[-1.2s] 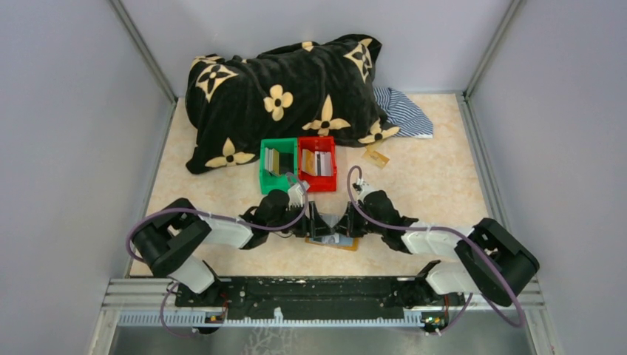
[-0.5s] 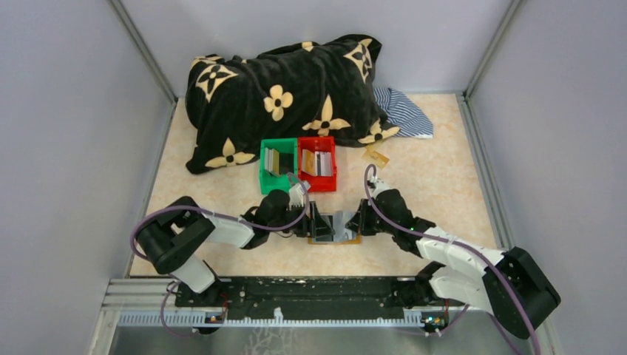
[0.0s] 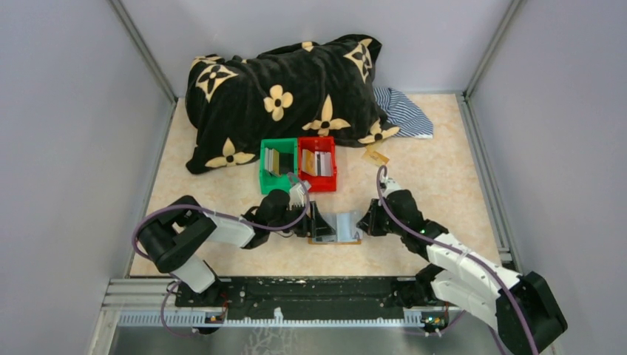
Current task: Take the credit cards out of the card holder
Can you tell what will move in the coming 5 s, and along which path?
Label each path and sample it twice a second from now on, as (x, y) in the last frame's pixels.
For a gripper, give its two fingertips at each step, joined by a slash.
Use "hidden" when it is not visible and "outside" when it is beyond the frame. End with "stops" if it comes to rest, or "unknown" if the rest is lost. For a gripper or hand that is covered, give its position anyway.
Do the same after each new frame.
silver credit card: (354, 222) (357, 210) (333, 205) (327, 203) (317, 184) (294, 152) (282, 158) (279, 160) (277, 161) (278, 163) (283, 167)
robot's left gripper: (324, 231)/(335, 232) (313, 219)/(326, 221) (318, 207)/(326, 213) (328, 210)/(329, 211) (317, 192)/(317, 192) (294, 158)/(294, 158) (281, 163)/(281, 163) (280, 164)/(280, 164) (277, 163)/(277, 163) (272, 164)/(275, 163) (267, 155)/(277, 153)
robot's right gripper: (358, 224)/(358, 224) (359, 210)/(359, 210) (337, 205)/(337, 205) (333, 205)/(333, 205) (335, 206)/(338, 204) (338, 209)/(342, 208) (336, 214)/(340, 212) (338, 207)/(342, 205) stops

